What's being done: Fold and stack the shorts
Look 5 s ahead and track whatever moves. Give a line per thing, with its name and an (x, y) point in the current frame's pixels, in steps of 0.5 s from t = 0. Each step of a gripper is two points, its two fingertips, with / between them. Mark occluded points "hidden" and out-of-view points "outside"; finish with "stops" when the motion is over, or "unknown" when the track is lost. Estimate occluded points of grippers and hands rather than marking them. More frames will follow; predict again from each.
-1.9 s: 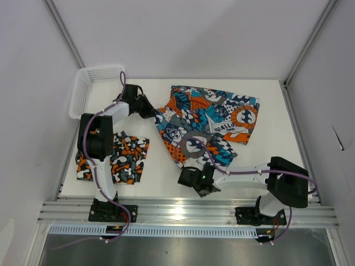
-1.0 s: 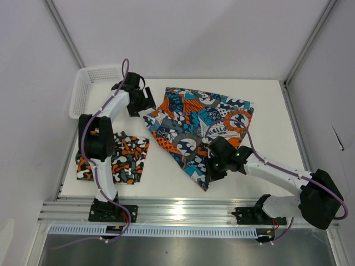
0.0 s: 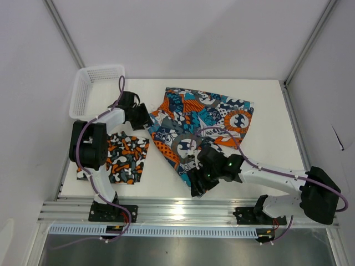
blue and orange patterned shorts: (199, 130) (197, 127) (198, 127) (194, 132) (195, 131) (199, 126) (201, 122) (204, 122) (204, 122) (204, 122) (207, 133)
robot's left gripper: (145, 128)/(153, 124) (148, 125)/(148, 125) (147, 126)/(147, 126) (143, 123)/(143, 123) (141, 120)/(141, 120) (150, 102)/(150, 102) (161, 93)/(161, 93) (166, 96)/(168, 81) (160, 98)/(164, 83) (154, 109)/(162, 97) (154, 118)/(165, 108)
robot's right gripper: (192, 195)/(202, 189) (194, 196)/(200, 190) (192, 197)/(192, 197) (197, 196)/(197, 196) (213, 157)/(213, 157) (235, 126)/(235, 126) (242, 116)/(242, 116) (243, 111)/(251, 116) (233, 103)/(240, 107) (186, 111)/(189, 115) (194, 138)/(197, 140)

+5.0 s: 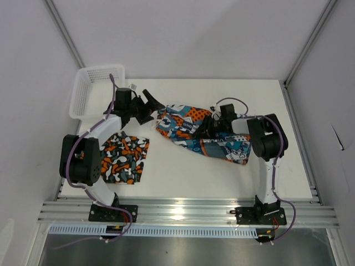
blue and orange patterned shorts: (206, 133) (215, 140) (215, 140) (216, 140) (213, 141) (206, 142) (201, 145) (198, 146) (205, 144) (212, 144) (212, 144)
robot's left gripper: (154, 118)/(164, 107) (159, 121)/(171, 115) (166, 122)/(178, 116) (176, 123)/(183, 120) (179, 125)/(179, 125) (167, 127)/(167, 127) (160, 138)/(160, 138) (150, 142)/(150, 142) (153, 141)/(161, 136) (158, 140)/(170, 133) (159, 151)/(172, 144)
robot's right gripper: (193, 136)/(195, 138) (206, 142)/(212, 144) (201, 140)/(207, 142) (202, 141)/(207, 143) (188, 149)/(195, 148) (169, 148)/(184, 143) (186, 133)/(199, 134) (189, 140)/(202, 142) (204, 135)/(214, 140) (208, 139)/(220, 144) (185, 133)/(197, 136)

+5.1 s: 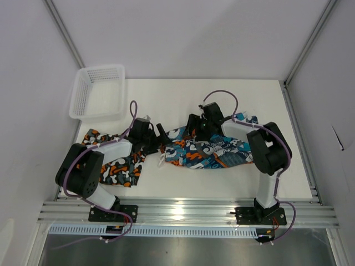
blue and orange patterned shorts: (212, 144) (208, 143) (209, 144) (210, 143) (211, 139) (210, 137) (211, 136) (210, 134) (206, 130) stops
robot's left gripper: (158, 150)/(172, 143) (163, 146)/(172, 141) (164, 146)/(166, 145) (165, 144)/(166, 143) (166, 133)/(168, 133) (165, 131)/(167, 131) (167, 128)/(168, 128) (167, 127)/(169, 127) (163, 122)/(164, 121) (163, 114)/(165, 114) (162, 115)/(164, 115)
robot's right gripper: (183, 137)/(194, 140) (176, 137)/(186, 140) (196, 137)/(209, 141) (226, 127)/(237, 135) (244, 121)/(254, 128) (244, 123)/(250, 127) (248, 115)/(248, 115) (247, 109)/(249, 111) (244, 116)/(250, 124) (229, 140)/(236, 147) (225, 151)/(230, 156)

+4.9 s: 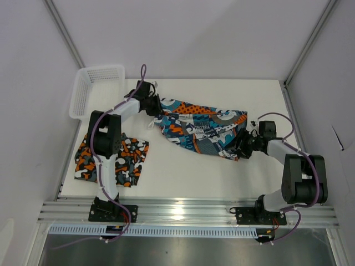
robot's right gripper: (225, 148)/(232, 153) (227, 155)/(232, 160) (225, 153)/(230, 159) (225, 153)/(228, 158) (228, 149)/(230, 152) (228, 149)/(230, 153) (227, 156)/(227, 156) (231, 167)/(231, 167) (233, 162)/(237, 168) (243, 127)/(249, 133) (243, 118)/(248, 122)

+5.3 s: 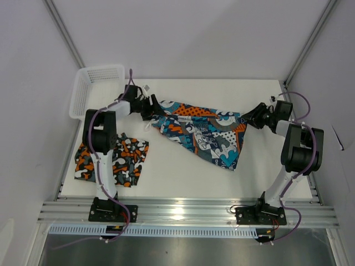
robot's left gripper: (157, 119)/(165, 114) (155, 118)/(162, 114) (151, 110)/(156, 106) (154, 113)/(158, 111) (159, 112)/(159, 112) (157, 109)/(157, 109) (155, 106)/(155, 106) (147, 114)/(155, 105) (146, 117)/(155, 109) (152, 122)/(162, 114) (154, 121)/(161, 115)
robot's right gripper: (242, 117)/(245, 120) (242, 118)/(242, 118) (242, 117)/(242, 117) (242, 117)/(242, 117) (242, 117)/(242, 117) (247, 116)/(247, 116) (248, 115)/(248, 115) (246, 110)/(251, 119) (225, 104)/(227, 106) (190, 118)/(190, 118) (185, 115)/(185, 115)

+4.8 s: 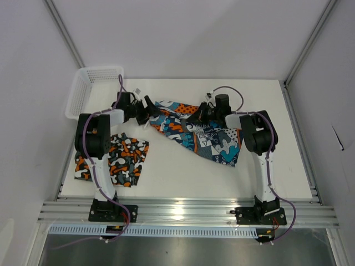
blue and orange patterned shorts: (203, 130) (202, 130) (202, 130) (207, 134) (217, 143) (217, 143) stops
robot's left gripper: (153, 121)/(162, 114) (155, 121)/(159, 118) (158, 120)/(158, 120) (163, 126)/(163, 126) (170, 138)/(173, 137) (160, 149)/(172, 143) (170, 154)/(179, 145) (174, 147)/(180, 137) (175, 141)/(181, 131) (174, 138)/(179, 131) (174, 138)/(175, 138)
robot's right gripper: (187, 120)/(187, 120) (185, 109)/(185, 109) (186, 109)/(186, 109) (181, 104)/(182, 105) (177, 142)/(179, 143) (178, 141)/(179, 142) (179, 140)/(180, 141) (181, 141)/(182, 142) (181, 142)/(182, 143) (180, 144)/(181, 145) (180, 145)/(181, 146)

